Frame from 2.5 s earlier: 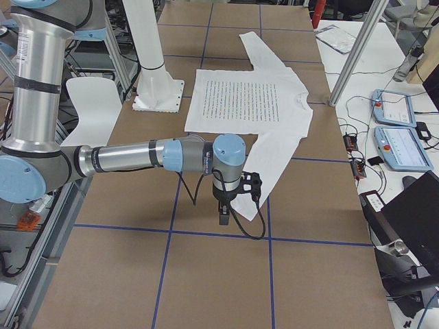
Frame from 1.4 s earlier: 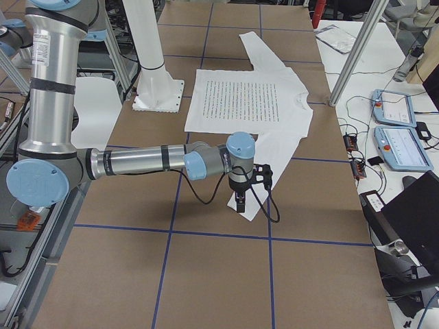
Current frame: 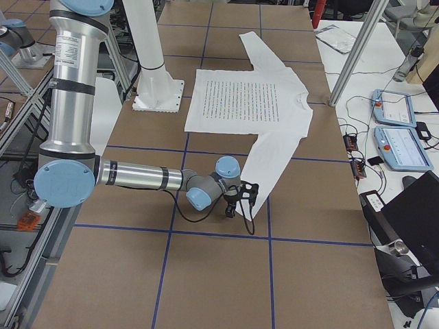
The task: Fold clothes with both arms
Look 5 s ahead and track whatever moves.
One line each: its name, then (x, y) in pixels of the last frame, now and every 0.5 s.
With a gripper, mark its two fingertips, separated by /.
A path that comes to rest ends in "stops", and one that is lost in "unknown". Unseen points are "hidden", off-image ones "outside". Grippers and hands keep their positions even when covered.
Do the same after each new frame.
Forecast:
white long-sleeved shirt with printed text: (254, 112) (255, 111) (255, 111) (255, 109) (255, 107) (255, 105) (254, 103) (252, 100) stops
robot's right gripper: (237, 200)/(233, 215) (236, 203)/(233, 212) (241, 199)/(240, 200) (248, 188)/(248, 188) (273, 159)/(273, 160) (293, 122)/(293, 123) (296, 92)/(296, 92) (285, 73)/(285, 73) (275, 67)/(275, 67) (263, 64)/(263, 65) (251, 65)/(252, 65)

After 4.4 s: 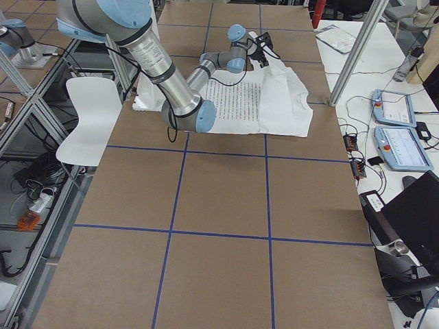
robot's left gripper: outside outside outside outside outside outside outside outside outside outside outside/(255, 4)
robot's right gripper: (266, 64)/(266, 65) (253, 65)/(253, 65) (245, 68)/(245, 68) (243, 66)/(245, 73) (249, 69)/(251, 79) (255, 72)/(255, 83) (255, 73)/(254, 84) (249, 63)/(249, 71) (255, 60)/(254, 70) (276, 61)/(276, 71) (293, 95)/(296, 107)

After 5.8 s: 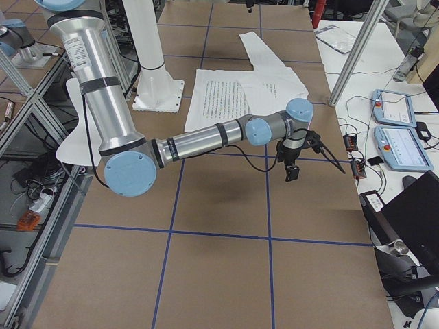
robot's left gripper: (252, 8)/(250, 14) (248, 14)/(246, 20) (244, 23)/(243, 29) (241, 31)/(239, 36) (243, 34)/(241, 38) (242, 35)/(241, 39) (242, 36)/(241, 39) (241, 38)/(241, 38) (245, 35)/(245, 35) (259, 36)/(259, 37) (270, 42)/(270, 42)
robot's right gripper: (281, 162)/(288, 179) (270, 171)/(276, 190) stops

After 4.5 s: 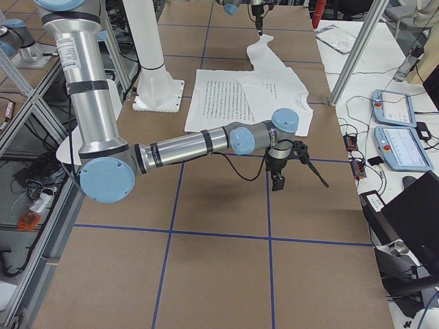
robot's left gripper: (261, 37)/(261, 37) (270, 43)/(270, 44) (265, 56)/(264, 56) (258, 70)/(257, 70) (252, 87)/(252, 87) (245, 97)/(243, 98) (247, 94)/(243, 98) (258, 90)/(255, 95) (269, 76)/(265, 81) (278, 58)/(272, 63) (281, 48)/(275, 53)
robot's right gripper: (268, 171)/(274, 190) (268, 171)/(274, 189) (268, 171)/(275, 189) (268, 170)/(274, 189) (268, 170)/(274, 188) (269, 169)/(275, 187) (272, 163)/(276, 181) (276, 150)/(280, 167) (277, 128)/(279, 143) (274, 113)/(275, 126) (274, 105)/(273, 115)

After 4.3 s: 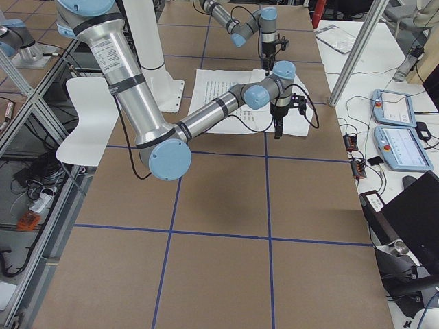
robot's left gripper: (274, 66)/(269, 71) (281, 50)/(274, 55) (281, 48)/(275, 53) (281, 47)/(274, 52) (280, 47)/(274, 52) (280, 47)/(274, 51) (280, 47)/(274, 51) (280, 46)/(274, 51) (280, 46)/(273, 51) (275, 44)/(268, 49) (254, 49)/(250, 53)
robot's right gripper: (274, 119)/(275, 133) (275, 109)/(274, 120) (270, 101)/(269, 110) (263, 97)/(262, 106) (261, 99)/(260, 107) (261, 101)/(260, 109) (259, 105)/(260, 111) (260, 112)/(262, 117) (260, 124)/(264, 128) (252, 121)/(256, 128) (238, 115)/(238, 127)

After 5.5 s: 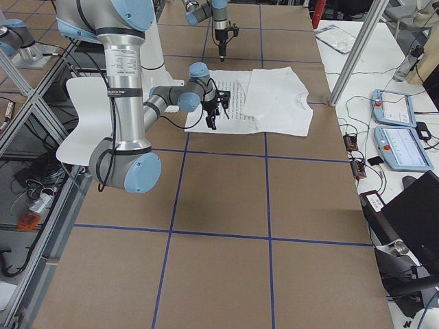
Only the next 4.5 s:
robot's left gripper: (225, 57)/(223, 62) (207, 65)/(206, 71) (203, 67)/(201, 73) (201, 71)/(200, 73) (200, 72)/(200, 72) (198, 70)/(198, 70) stops
robot's right gripper: (219, 116)/(216, 129) (211, 118)/(207, 131) (208, 122)/(204, 135) (207, 122)/(204, 135) (206, 124)/(203, 137) (204, 126)/(200, 139) (199, 121)/(194, 134) (194, 124)/(190, 134) stops

